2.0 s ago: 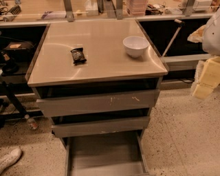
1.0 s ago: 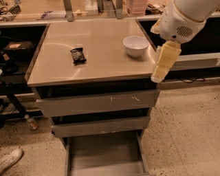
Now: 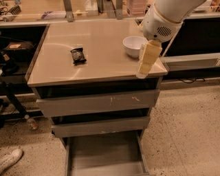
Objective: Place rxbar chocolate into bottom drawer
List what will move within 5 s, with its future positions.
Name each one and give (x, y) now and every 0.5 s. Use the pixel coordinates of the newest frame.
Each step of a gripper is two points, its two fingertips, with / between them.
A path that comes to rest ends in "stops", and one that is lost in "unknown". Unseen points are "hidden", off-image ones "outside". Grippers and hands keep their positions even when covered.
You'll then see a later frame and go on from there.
robot gripper with yellow fingers: (141, 77)/(140, 29) (130, 72)/(130, 29) (118, 67)/(120, 28) (108, 64)/(111, 29) (102, 63)/(103, 29) (97, 63)/(98, 30) (96, 63)/(96, 30) (90, 61)/(88, 31) (85, 61)/(84, 32) (83, 61)/(81, 34) (81, 62)/(79, 35)

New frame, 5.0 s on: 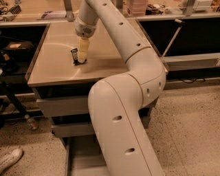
black rxbar chocolate bar: (78, 56) (78, 56) (78, 56) (78, 56) (78, 56) (78, 55) (78, 55) (81, 51) (84, 48) (86, 45) (87, 44)
robot gripper with yellow fingers: (81, 62)/(79, 35) (80, 64)/(79, 38) (81, 66)/(79, 41) (81, 66)/(79, 42) (79, 62)/(77, 49) (79, 60)/(76, 52) (78, 59)/(77, 54) (81, 56)/(79, 50) (83, 52)/(82, 47) (85, 50)/(85, 44) (85, 49)/(86, 43)

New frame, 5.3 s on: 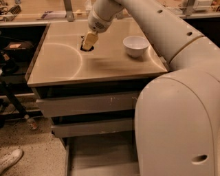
black rxbar chocolate bar: (87, 44) (92, 47) (97, 58) (101, 72) (101, 81) (103, 104) (104, 127) (104, 134) (104, 144) (104, 149) (103, 152)
robot gripper with yellow fingers: (86, 49)/(86, 43) (90, 53)/(91, 47) (93, 64)/(96, 58) (96, 79)/(98, 73) (95, 87)/(98, 81) (97, 110)/(100, 105) (100, 130)/(102, 127) (99, 136)/(102, 133) (100, 148)/(102, 144) (100, 151)/(101, 148) (99, 154)/(100, 151)

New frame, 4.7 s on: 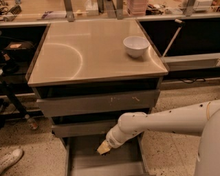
black rxbar chocolate bar: (104, 150) (102, 152) (101, 154) (101, 155) (100, 158) (99, 162) (99, 165) (98, 162) (98, 158) stops
robot gripper with yellow fingers: (100, 152)/(101, 149) (98, 155)/(100, 152) (98, 157)/(99, 154) (97, 158)/(98, 155) (96, 160)/(98, 157) (96, 163)/(97, 161) (95, 166)/(96, 164) (95, 163)/(96, 161) (95, 160)/(96, 157) stops

